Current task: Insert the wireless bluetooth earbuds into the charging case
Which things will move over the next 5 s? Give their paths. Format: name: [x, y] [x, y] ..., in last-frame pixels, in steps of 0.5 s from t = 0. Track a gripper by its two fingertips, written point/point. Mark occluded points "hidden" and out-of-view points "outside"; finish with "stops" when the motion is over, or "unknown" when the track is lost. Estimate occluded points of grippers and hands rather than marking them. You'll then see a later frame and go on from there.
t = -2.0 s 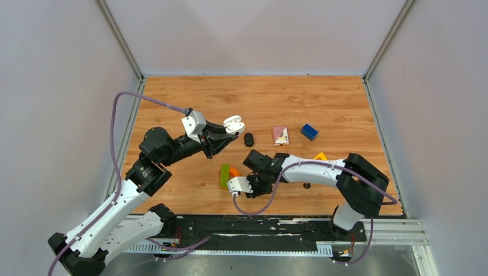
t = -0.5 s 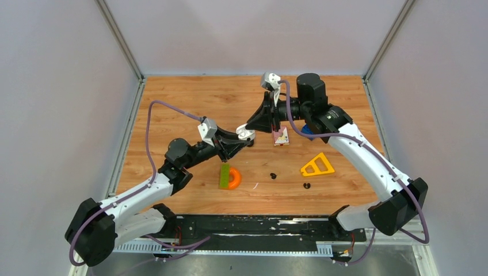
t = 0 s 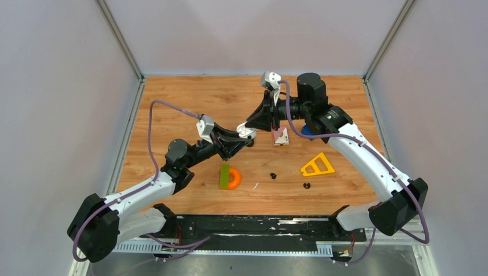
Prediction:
white charging case: [246, 131] [246, 130] [245, 129] [245, 128] [244, 127] [243, 128] [245, 131] [246, 135] [247, 139] stops
white earbud: [246, 129] [247, 128] [247, 128] [248, 127] [246, 127] [246, 128] [247, 131] [248, 136] [249, 141] stops
robot's left gripper: [249, 135]/[251, 139] [249, 135]/[251, 138] [248, 134]/[250, 137] [247, 133]/[249, 137] [247, 133]/[249, 136] [247, 133]/[249, 137] [248, 138]/[250, 142] [248, 143]/[250, 148] [249, 146]/[250, 151] stops
robot's right gripper: [246, 123]/[247, 120] [247, 123]/[247, 120] [247, 122]/[248, 119] [248, 123]/[249, 119] [248, 126]/[249, 120] [247, 130]/[250, 119] [256, 136]/[257, 118] [259, 143]/[260, 126] [256, 143]/[257, 129] [254, 145]/[255, 132] [255, 152]/[254, 139]

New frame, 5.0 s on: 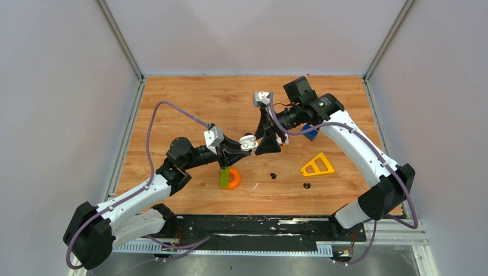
white charging case: [249, 143] [250, 146] [250, 137] [246, 141] [241, 150] [238, 155] stops
robot's left gripper: [249, 148]/[251, 152] [250, 148]/[252, 153] [249, 140]/[252, 143] [243, 146]/[247, 146] [242, 158]/[245, 157] [230, 157]/[237, 158] [214, 152]/[221, 153] [209, 155]/[217, 156] stops
robot's right gripper: [255, 153]/[253, 140] [254, 158]/[252, 142] [266, 138]/[273, 120] [270, 141]/[278, 126] [270, 143]/[279, 128] [269, 141]/[279, 130] [245, 141]/[259, 129] [241, 144]/[252, 135] [244, 143]/[255, 136] [248, 139]/[255, 135] [247, 142]/[254, 138]

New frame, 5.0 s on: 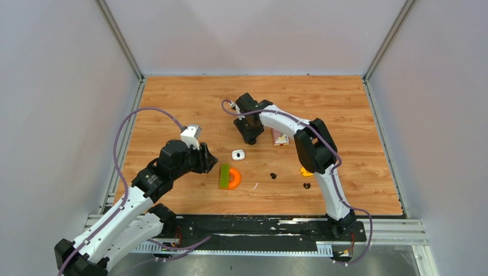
black charging case: [251, 138] [258, 137] [259, 140] [253, 143] [249, 145] [247, 147] [251, 156] [255, 163] [255, 159] stops
robot's left gripper: [210, 158]/[217, 159] [215, 152]/[224, 154] [239, 144]/[245, 147] [248, 138]/[253, 141] [251, 143]/[255, 145] [252, 147]/[256, 148] [254, 149]/[257, 150] [251, 161]/[252, 164] [250, 155]/[251, 160] stops
robot's right gripper: [247, 142]/[254, 138] [256, 144]/[262, 138] [261, 145]/[265, 136] [256, 154]/[258, 145] [256, 156]/[258, 146] [255, 156]/[257, 146] [255, 158]/[258, 143] [265, 148]/[267, 132] [268, 165]/[266, 152] [262, 171]/[260, 159] [260, 168]/[258, 160]

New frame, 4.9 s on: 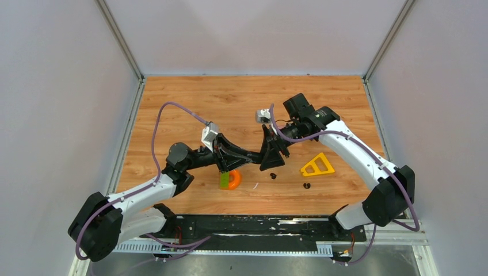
robot's left gripper: [252, 155]/[252, 159] [252, 155]/[253, 159] [250, 158]/[252, 166] [253, 163]/[254, 172] stops

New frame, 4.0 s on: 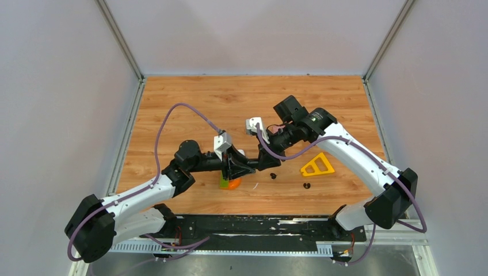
robot's right gripper: [259, 168]/[258, 163] [259, 168]/[258, 163] [259, 168]/[258, 163] [259, 168]/[258, 163] [258, 171]/[257, 161] [256, 165]/[255, 157] [258, 164]/[256, 155] [260, 170]/[258, 157] [259, 169]/[258, 156] [258, 166]/[257, 154] [258, 163]/[258, 151]

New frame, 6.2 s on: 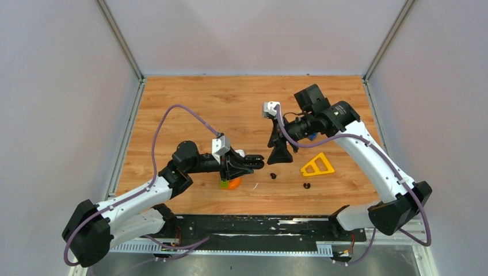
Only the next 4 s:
robot's right gripper: [268, 162]/[268, 147] [282, 167]/[284, 155] [294, 167]/[299, 162] [282, 170]/[287, 166] [277, 173]/[282, 168] [275, 174]/[280, 169] [273, 176]/[277, 170] [271, 177]/[273, 174] [272, 177]/[272, 176]

